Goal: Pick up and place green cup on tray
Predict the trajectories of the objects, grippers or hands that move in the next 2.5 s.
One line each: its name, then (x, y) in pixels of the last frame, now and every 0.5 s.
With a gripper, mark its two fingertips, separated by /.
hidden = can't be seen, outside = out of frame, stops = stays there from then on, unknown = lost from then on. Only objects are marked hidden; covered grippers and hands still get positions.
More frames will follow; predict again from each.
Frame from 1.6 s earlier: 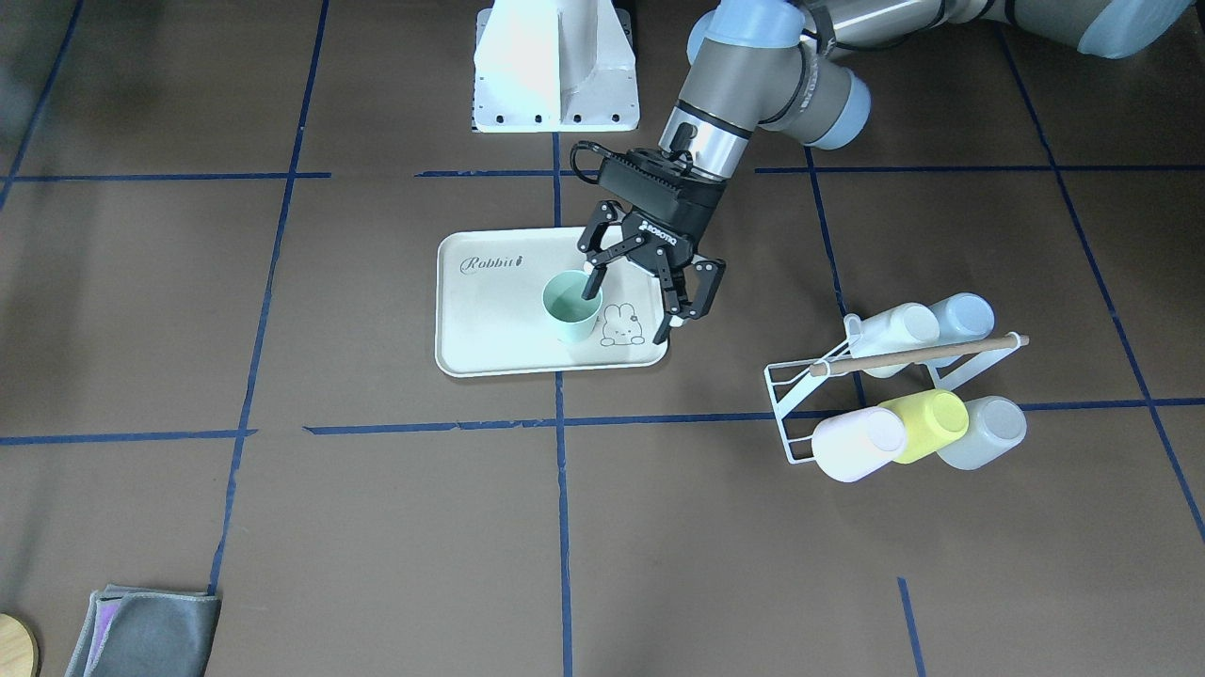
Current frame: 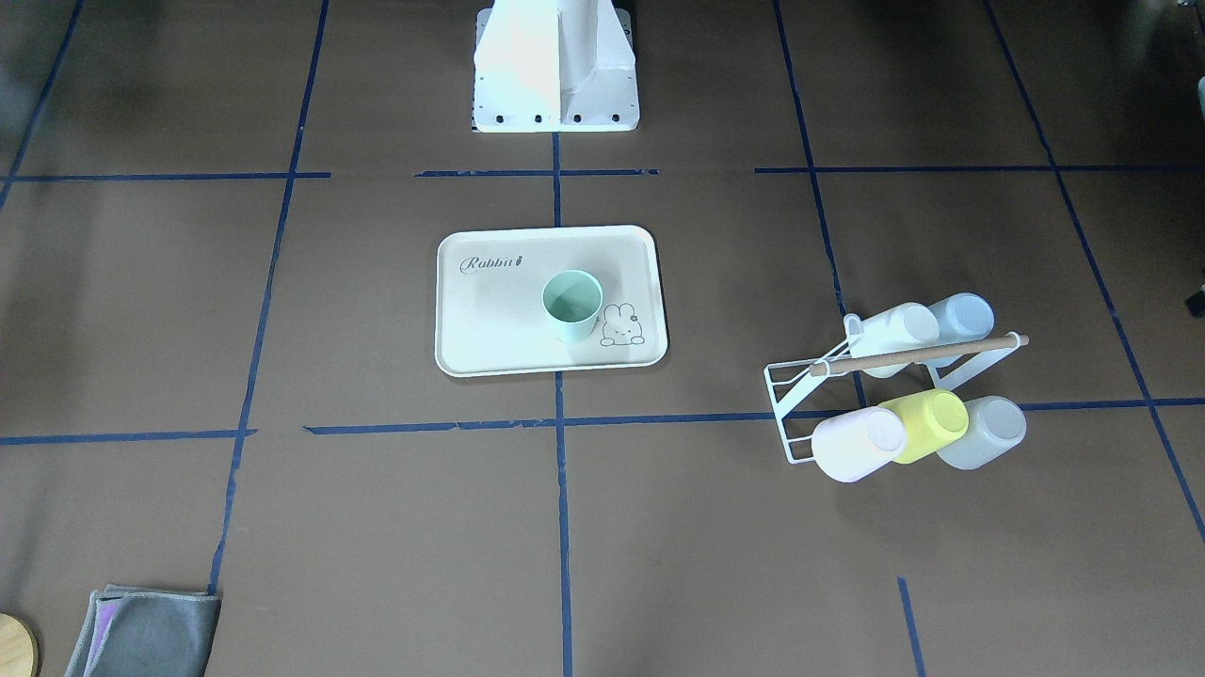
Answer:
robot's left gripper: outside/(1195, 311) outside outside outside outside outside

